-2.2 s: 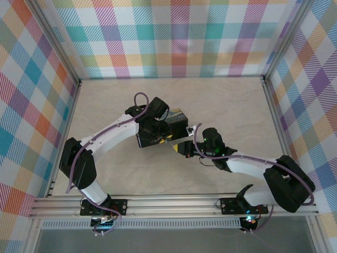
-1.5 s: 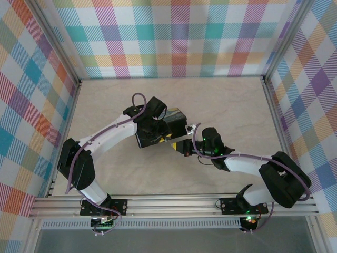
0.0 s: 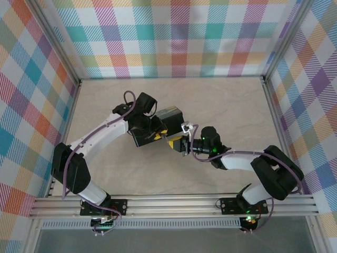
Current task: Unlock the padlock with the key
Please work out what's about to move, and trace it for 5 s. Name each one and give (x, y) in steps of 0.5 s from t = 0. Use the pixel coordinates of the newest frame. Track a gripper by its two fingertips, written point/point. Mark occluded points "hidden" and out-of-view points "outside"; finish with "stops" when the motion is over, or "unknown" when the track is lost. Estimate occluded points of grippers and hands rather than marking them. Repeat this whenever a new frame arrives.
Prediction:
small padlock: (162, 135) (159, 132) (158, 131) stops
small silver keys on a ring: (167, 140) (164, 137) (163, 135) (163, 135) (162, 134) (162, 136) (161, 137) (161, 136) stops
robot's left gripper: (162, 135)/(165, 133) (158, 133)/(161, 130) (157, 131)/(160, 128) stops
robot's right gripper: (169, 142)/(170, 142) (167, 138)/(167, 138) (166, 136)/(166, 135) (166, 134)/(166, 134) (164, 131)/(164, 131) (164, 129)/(164, 129) (168, 129)/(170, 126) (170, 139)/(173, 133) (166, 137)/(169, 131) (162, 137)/(164, 132) (161, 136)/(163, 131)

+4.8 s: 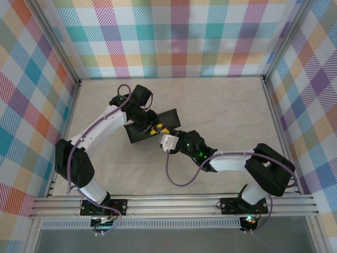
robot's right gripper: (160, 137)/(162, 131) (161, 135)/(162, 130) (162, 134)/(164, 129) (163, 134)/(166, 128) (164, 135)/(166, 130) (163, 135)/(165, 131) (162, 131)/(164, 128) (163, 130)/(164, 129) (165, 130)/(166, 129) (166, 129)/(168, 128) (168, 131)/(174, 127)

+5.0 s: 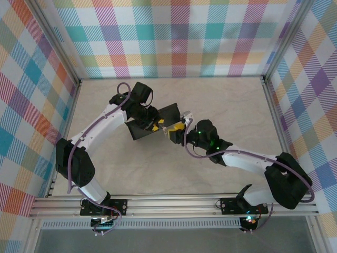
small padlock: (160, 126) (159, 126) (158, 125) (157, 125) (162, 128) (167, 131) (171, 134) stops
small silver keys on a ring: (165, 131) (163, 130) (163, 129) (162, 129) (168, 133) (174, 137) (176, 142) (176, 141) (175, 140) stops
robot's left gripper: (159, 126)/(162, 123) (158, 126)/(161, 123) (157, 125)/(160, 122) (155, 126)/(161, 120) (144, 121)/(153, 112) (133, 124)/(143, 120) stops
robot's right gripper: (169, 131)/(174, 127) (159, 127)/(164, 123) (158, 125)/(160, 124) (158, 124)/(159, 124) (167, 128)/(168, 128) (172, 132)/(173, 132) (175, 139)/(177, 139) (177, 140)/(186, 135) (173, 144)/(182, 135) (175, 139)/(179, 135) (175, 139)/(180, 134)

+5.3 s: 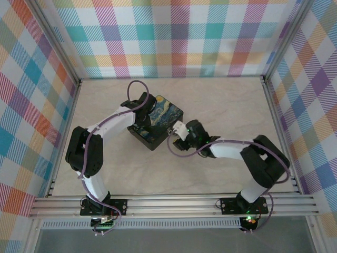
tin box with Starry Night lid: (155, 122) (155, 122) (155, 122) (155, 122) (155, 122) (156, 121) (156, 120) (156, 118) (157, 116) (158, 114) (159, 112)
small padlock: (172, 133) (173, 133) (173, 132) (173, 132) (173, 132) (173, 131) (174, 130) (175, 128) (175, 124) (176, 121) (178, 118)
small silver keys on a ring: (177, 138) (180, 137) (180, 136) (179, 135) (179, 136) (179, 136) (179, 136) (178, 135) (178, 132) (179, 129) (180, 124)
robot's right gripper: (175, 141)/(182, 133) (179, 135)/(184, 130) (177, 135)/(181, 130) (175, 134)/(179, 130) (172, 135)/(175, 131) (171, 137)/(172, 135) (172, 137)/(173, 136) (175, 133)/(176, 133) (177, 128)/(178, 128) (179, 121)/(180, 122) (181, 114)/(182, 115)

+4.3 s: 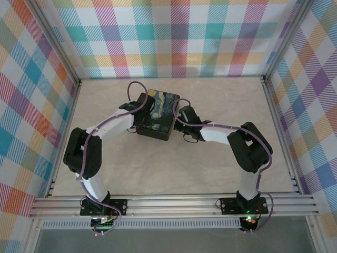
small padlock: (176, 122) (177, 119) (178, 116) (179, 115) (178, 117) (177, 119) stops
small silver keys on a ring: (178, 131) (180, 126) (181, 121) (182, 119) (182, 120) (181, 122) stops
robot's right gripper: (178, 123)/(179, 123) (181, 119)/(182, 119) (181, 113)/(182, 113) (182, 113)/(184, 113) (186, 107)/(190, 109) (184, 112)/(190, 114) (178, 118)/(183, 120) (175, 121)/(180, 124) (175, 120)/(179, 122) (176, 119)/(178, 120) (178, 119)/(181, 121)

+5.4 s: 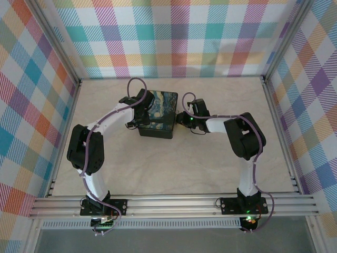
small padlock: (176, 119) (178, 119) (180, 120) (180, 115) (179, 111) (180, 111) (181, 112) (179, 112) (178, 110) (177, 108) hidden
small silver keys on a ring: (180, 123) (181, 123) (182, 123) (181, 119) (182, 115) (182, 116) (182, 119) (182, 119) (181, 117) (180, 114) (183, 115)
robot's right gripper: (177, 119)/(179, 120) (179, 120)/(180, 120) (181, 120)/(182, 120) (182, 116)/(183, 117) (183, 109)/(183, 110) (183, 112)/(184, 112) (182, 113)/(184, 113) (181, 114)/(182, 114) (179, 109)/(180, 109) (178, 107)/(178, 107) (190, 107)/(191, 107)

